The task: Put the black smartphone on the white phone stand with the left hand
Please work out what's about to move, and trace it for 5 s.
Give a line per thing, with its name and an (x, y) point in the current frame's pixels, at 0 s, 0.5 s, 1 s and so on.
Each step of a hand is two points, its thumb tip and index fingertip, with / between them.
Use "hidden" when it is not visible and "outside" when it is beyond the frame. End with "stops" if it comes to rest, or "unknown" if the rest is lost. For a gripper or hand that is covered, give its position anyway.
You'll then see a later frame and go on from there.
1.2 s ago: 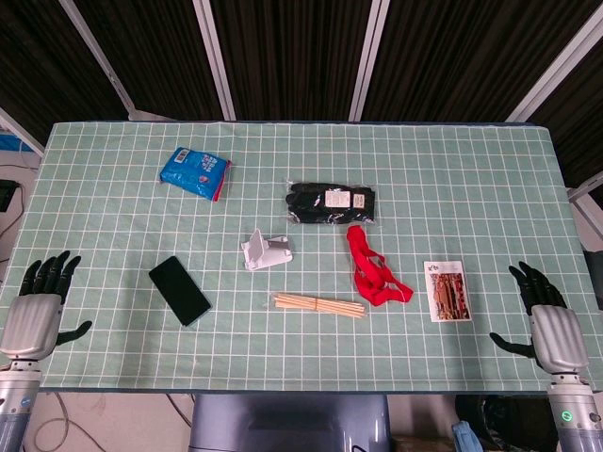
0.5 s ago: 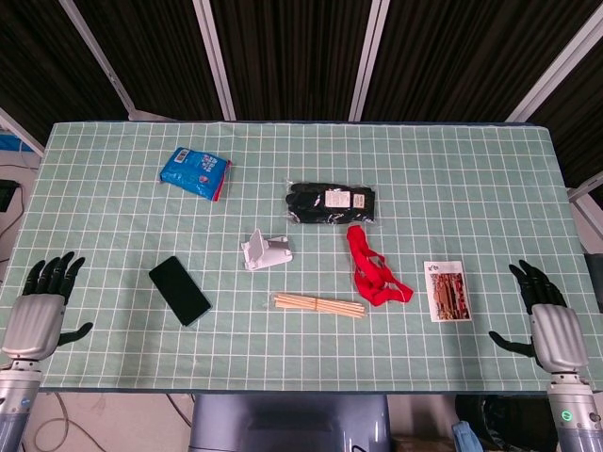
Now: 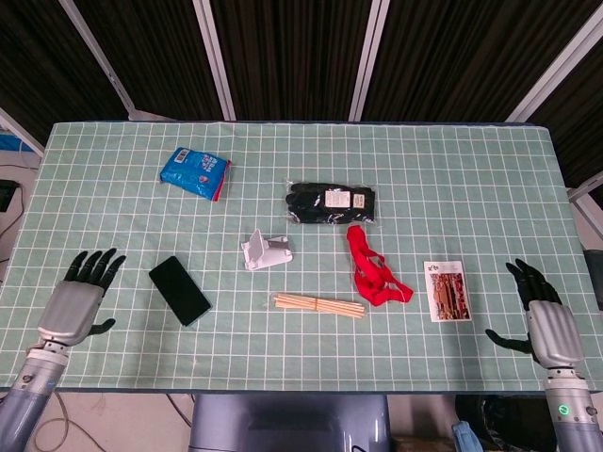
black smartphone: (180, 291) (180, 291) (180, 291) (180, 291) (180, 291) (180, 291) (180, 291) (179, 288) (182, 279) (205, 259) (236, 248)
left robot hand: (114, 320)/(125, 256) (141, 311)/(169, 260) (154, 310)/(184, 268) (158, 312)/(191, 273) (164, 314)/(197, 275) (168, 314)/(200, 276) (167, 311)/(199, 277) (166, 307)/(198, 274) (171, 298)/(200, 263) (203, 278)/(217, 239) (243, 267)/(242, 228)

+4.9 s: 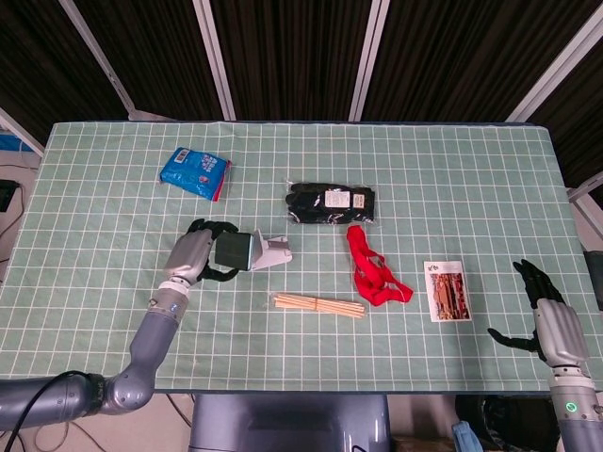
black smartphone: (229, 250) (249, 243) (257, 238) (254, 236) (255, 236) (254, 236) (253, 236) (253, 236) (256, 237) stops
left robot hand: (237, 269)/(237, 230) (254, 262)/(252, 227) (263, 258)/(260, 226) (261, 252)/(256, 225) (262, 252)/(256, 226) (261, 253)/(256, 227) (258, 255)/(253, 226) (259, 254)/(253, 226) (256, 255)/(251, 226) (254, 258)/(248, 221) (233, 268)/(226, 218)

